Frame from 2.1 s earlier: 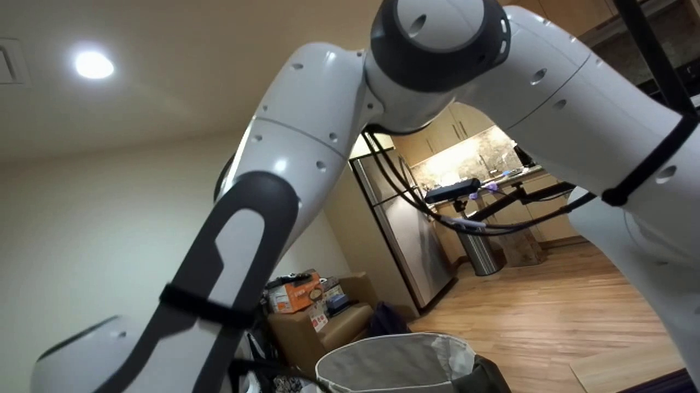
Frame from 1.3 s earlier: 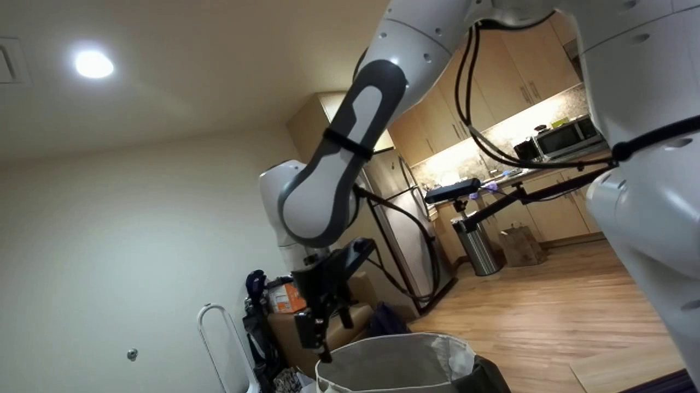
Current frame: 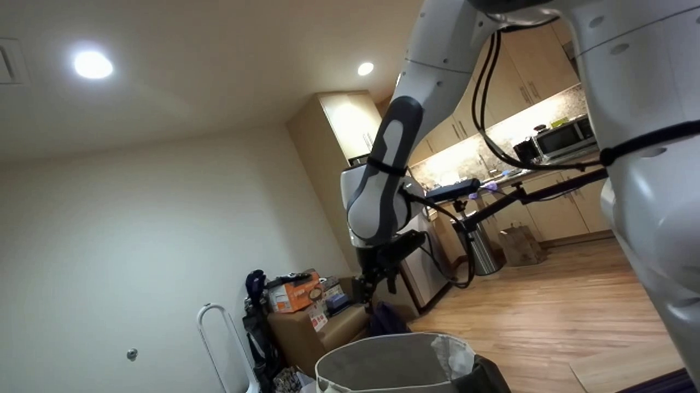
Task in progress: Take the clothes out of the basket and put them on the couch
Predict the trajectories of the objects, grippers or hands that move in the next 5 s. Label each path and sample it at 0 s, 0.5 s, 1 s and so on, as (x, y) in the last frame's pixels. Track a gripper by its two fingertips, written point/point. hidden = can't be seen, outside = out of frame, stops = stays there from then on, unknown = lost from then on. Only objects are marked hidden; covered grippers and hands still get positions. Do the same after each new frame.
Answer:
gripper: (392, 293)/(371, 313) (426, 314)/(407, 331) (435, 324)/(417, 343) (434, 336)/(417, 355) (440, 380)/outside outside outside outside outside outside outside

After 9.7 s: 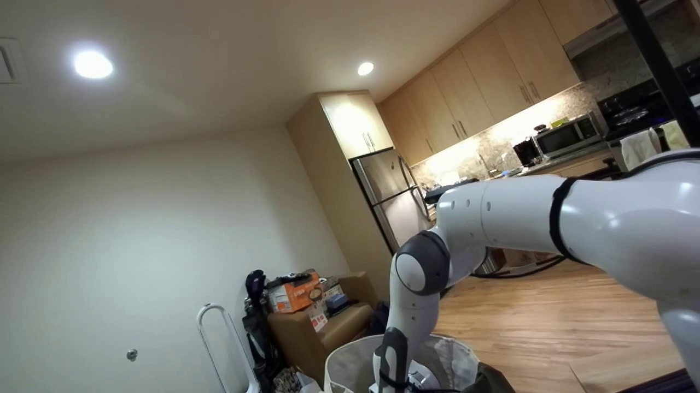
dark navy garment: hidden hidden hidden hidden hidden (377, 388) (343, 372) (268, 364) (173, 361) (46, 377) (129, 386)
gripper: outside outside outside outside (363, 392)/outside (369, 387)/(369, 389) (317, 352)/(316, 353) (228, 335)/(227, 337) (116, 294)/(114, 296) (20, 369)/(18, 372) outside

